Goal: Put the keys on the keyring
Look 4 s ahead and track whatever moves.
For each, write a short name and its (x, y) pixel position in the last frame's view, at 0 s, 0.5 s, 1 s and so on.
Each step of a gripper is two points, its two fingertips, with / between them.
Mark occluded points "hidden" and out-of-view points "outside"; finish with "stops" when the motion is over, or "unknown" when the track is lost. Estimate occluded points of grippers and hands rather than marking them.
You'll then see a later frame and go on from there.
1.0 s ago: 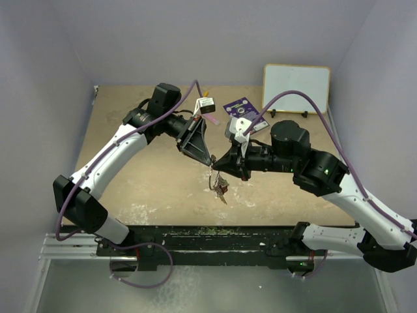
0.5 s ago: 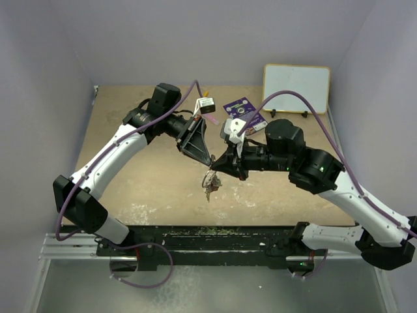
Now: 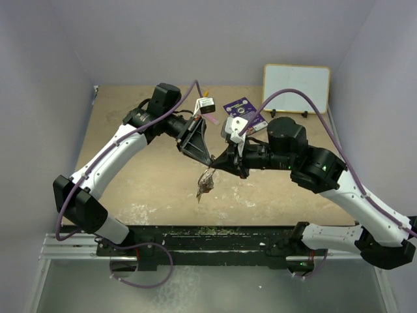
keyring with keys: (206, 181) (213, 179) (208, 181) (208, 184) (210, 185) (209, 185) (205, 182) (208, 165) (212, 149)
robot's left gripper: (210, 162)/(210, 162) (211, 163)/(211, 163) (211, 163)/(211, 163) (211, 165)/(211, 165) (212, 166)/(212, 166) (211, 167)/(211, 167) (211, 167)/(211, 167) (207, 139)/(207, 139) (212, 129)/(212, 129)
robot's right gripper: (212, 163)/(212, 163) (211, 164)/(211, 164) (210, 165)/(210, 165) (210, 168)/(210, 168) (208, 171)/(208, 171) (206, 173)/(206, 173) (205, 186)/(205, 186) (224, 179)/(232, 156) (234, 134)/(260, 129)

